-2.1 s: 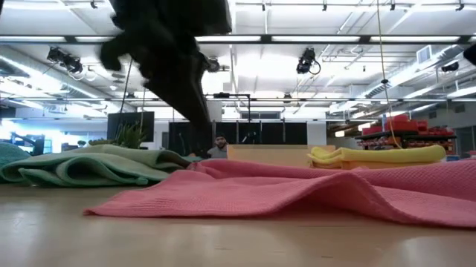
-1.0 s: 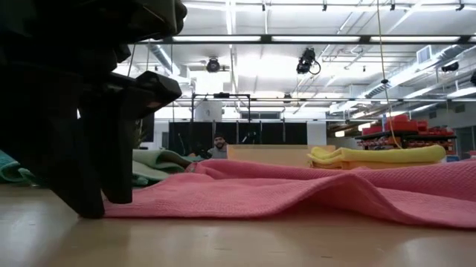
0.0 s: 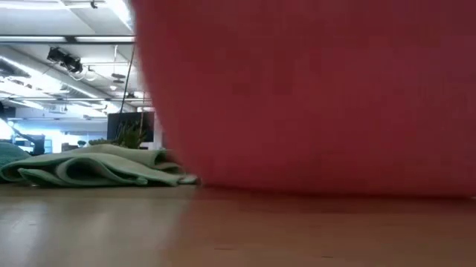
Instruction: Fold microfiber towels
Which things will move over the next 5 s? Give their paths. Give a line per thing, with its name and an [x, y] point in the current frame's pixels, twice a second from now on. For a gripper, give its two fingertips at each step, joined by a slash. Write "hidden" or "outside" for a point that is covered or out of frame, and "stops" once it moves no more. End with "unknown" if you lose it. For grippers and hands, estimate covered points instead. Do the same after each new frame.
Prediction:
pink microfiber towel: [327, 85] [339, 65] [327, 66] [322, 107] [320, 157] [322, 174] [328, 190] [332, 192] [346, 199] [346, 199] [333, 210]
robot's left gripper: outside outside outside [72, 54]/[72, 54] [188, 115]/[188, 115] [200, 131]/[201, 131] [235, 149]/[234, 150] [229, 189]/[229, 190] [298, 104]/[298, 104] [285, 171]/[285, 171] [260, 227]/[259, 227]
robot's right gripper: outside outside outside outside [466, 110]/[465, 110] [430, 146]/[426, 146] outside outside [393, 123]/[393, 123] [413, 152]/[413, 152] [447, 192]/[447, 192]

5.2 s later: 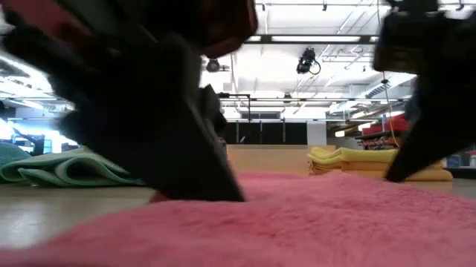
pink microfiber towel: [327, 215] [324, 214] [350, 208] [356, 202] [363, 197] [362, 194] stops
robot's left gripper: [232, 237]/[231, 238] [279, 133]/[279, 133] [250, 192]/[250, 192] [252, 145]/[252, 145] [234, 183]/[234, 183] [273, 135]/[273, 135] [214, 157]/[193, 163] [216, 165]/[192, 175] [213, 170]/[196, 177] [212, 170]/[197, 176] [207, 173]/[202, 174]
robot's right gripper: [389, 173]/[389, 173] [436, 123]/[436, 123] outside [452, 92]/[452, 92] outside outside outside outside outside outside outside

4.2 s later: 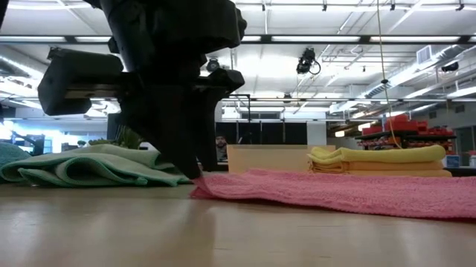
pink microfiber towel: [361, 193] [361, 193] [361, 193] [367, 190] [383, 183] [390, 148] [390, 167] [368, 193] stops
robot's left gripper: [212, 170]/[196, 177] [210, 171]/[199, 176] [205, 173]/[204, 174] [205, 173]/[204, 174] [210, 172]/[208, 173] [215, 171]/[214, 172] [189, 180]/[188, 180] [195, 179]/[195, 179] stops

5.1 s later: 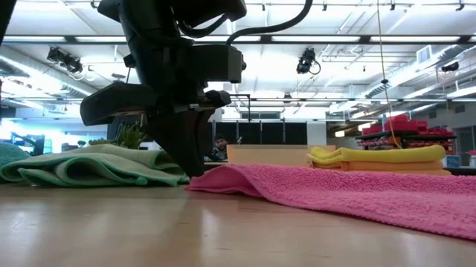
pink microfiber towel: [368, 193] [368, 193] [368, 193] [368, 193] [368, 194] [376, 169] [374, 163] [371, 160] [366, 181] [360, 178] [360, 173]
robot's left gripper: [199, 178]/[198, 178] [199, 178]/[199, 178] [199, 178]/[199, 178] [199, 178]/[198, 178] [198, 178]/[198, 178] [223, 118]/[222, 118] [254, 112]/[254, 112] [241, 121]/[241, 121] [227, 151]/[227, 151] [247, 120]/[247, 120] [263, 109]/[263, 109]
robot's right gripper: outside outside outside outside outside outside [432, 50]/[432, 50] outside outside outside outside

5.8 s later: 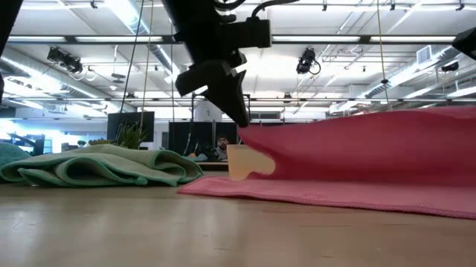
pink microfiber towel: [364, 167] [364, 169] [358, 167] [351, 166] [356, 171] [358, 185] [361, 182] [361, 188] [359, 190] stops
robot's left gripper: [244, 127]/[244, 127] [256, 118]/[256, 118] [263, 116]/[263, 116] [264, 121]/[264, 121] [248, 130]/[248, 130] [226, 157]/[226, 157] [213, 155]/[213, 155] [205, 160]/[205, 160] [202, 160]/[202, 160] [196, 157]/[195, 158] [200, 155]/[187, 164]
robot's right gripper: outside outside [454, 114]/[454, 114] [447, 112]/[447, 112] [474, 106]/[473, 106] outside outside outside outside outside outside

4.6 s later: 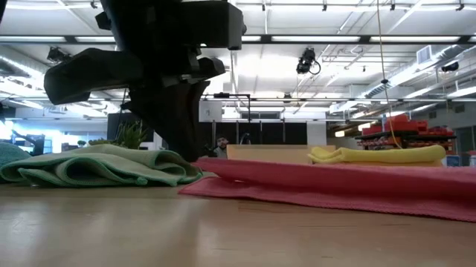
pink microfiber towel: [357, 188] [357, 191] [357, 191] [357, 191] [381, 194] [387, 196] [387, 197] [393, 197] [396, 198] [376, 200] [361, 202]
robot's left gripper: [195, 158]/[192, 160] [201, 154]/[188, 164] [222, 121]/[217, 125] [247, 183]/[247, 183] [264, 189]/[263, 190] [276, 113]/[276, 114] [389, 109]/[393, 109] [429, 165]/outside [375, 263]/outside outside [210, 261]/outside

